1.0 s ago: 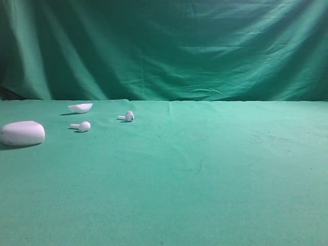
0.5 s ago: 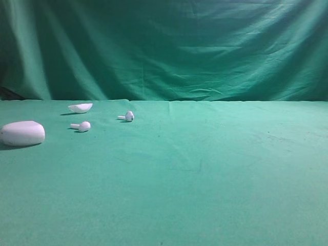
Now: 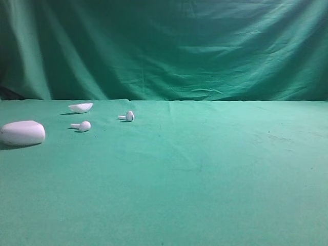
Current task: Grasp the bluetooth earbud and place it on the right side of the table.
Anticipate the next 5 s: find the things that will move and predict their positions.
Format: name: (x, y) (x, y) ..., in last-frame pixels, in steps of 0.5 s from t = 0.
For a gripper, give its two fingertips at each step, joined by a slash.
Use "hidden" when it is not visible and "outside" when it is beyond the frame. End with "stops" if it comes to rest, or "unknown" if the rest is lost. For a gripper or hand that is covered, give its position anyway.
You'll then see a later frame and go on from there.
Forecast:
white bluetooth earbud: (128, 117) (128, 117) (128, 117) (128, 117) (128, 117) (128, 117) (128, 117) (130, 105) (128, 73) hidden hidden
black robot gripper: outside outside outside (179, 50)/(188, 51) (158, 74)/(172, 74) (135, 100)/(155, 98) (118, 121)/(140, 118) (125, 108)/(133, 107) (122, 74)/(132, 73) outside outside

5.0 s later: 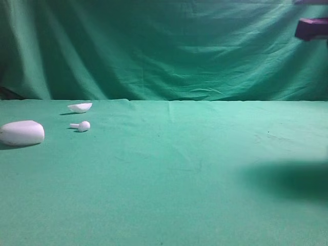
black robot gripper: outside (321, 135)/(327, 134) (314, 131)/(327, 130) (308, 128)/(327, 126) outside outside outside outside outside outside outside

